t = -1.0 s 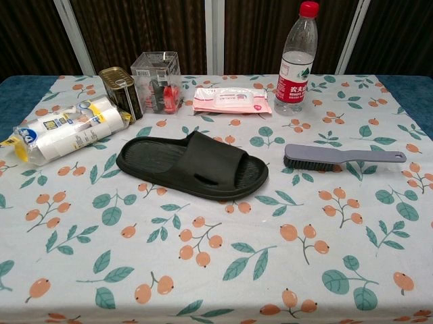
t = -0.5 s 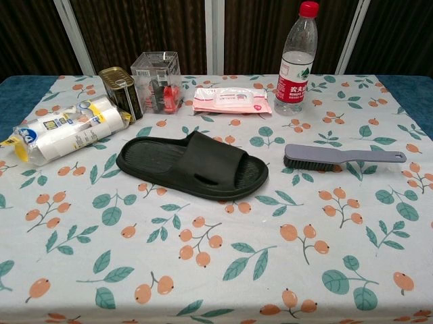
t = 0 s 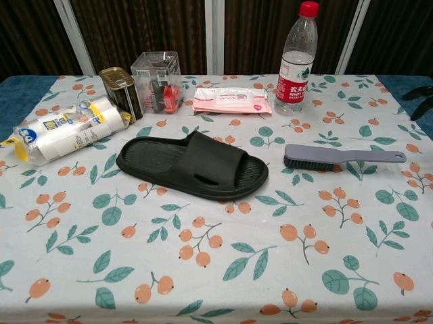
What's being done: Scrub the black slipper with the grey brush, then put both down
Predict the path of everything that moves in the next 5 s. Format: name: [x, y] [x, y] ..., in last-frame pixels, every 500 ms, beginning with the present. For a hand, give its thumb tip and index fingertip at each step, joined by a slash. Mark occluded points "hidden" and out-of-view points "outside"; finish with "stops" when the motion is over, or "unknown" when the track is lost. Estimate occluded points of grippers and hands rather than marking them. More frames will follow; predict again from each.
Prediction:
grey brush: [340, 157] [340, 157] [340, 157] [341, 157] [337, 150] [344, 102] [336, 55] [306, 79] [271, 116] [239, 135] [235, 130]
left robot hand: outside outside outside outside outside outside [59, 135]/[109, 60] [124, 167]/[167, 116] [134, 179]/[172, 137] stops
right robot hand: [432, 138]/[403, 98] [379, 168]/[356, 138] [366, 173]/[351, 147] [358, 178]/[348, 149] [346, 165]/[347, 145] [351, 122]/[356, 101] [346, 78]/[349, 59] [318, 98]/[323, 81] [288, 128]/[290, 111] [260, 140]/[257, 124] [256, 138]/[253, 124]

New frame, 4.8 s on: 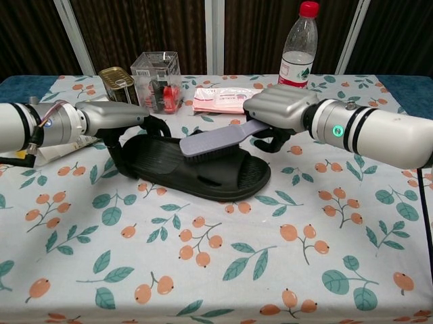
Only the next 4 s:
grey brush: [233, 136] [238, 122] [245, 144] [237, 131] [256, 128] [288, 130] [323, 139] [327, 155] [325, 155]
left robot hand: [136, 178]/[169, 138] [136, 177]/[170, 138] [135, 177]/[169, 138] [135, 176]/[169, 138] [134, 174]/[173, 132] [130, 165]/[172, 116] [106, 128]/[143, 66] [90, 124]/[127, 59] outside
right robot hand: [254, 142]/[250, 128] [259, 132]/[257, 116] [266, 153]/[261, 135] [258, 141]/[255, 125] [277, 139]/[276, 122] [308, 143]/[307, 124] [348, 153]/[341, 133] [360, 166]/[318, 115] outside

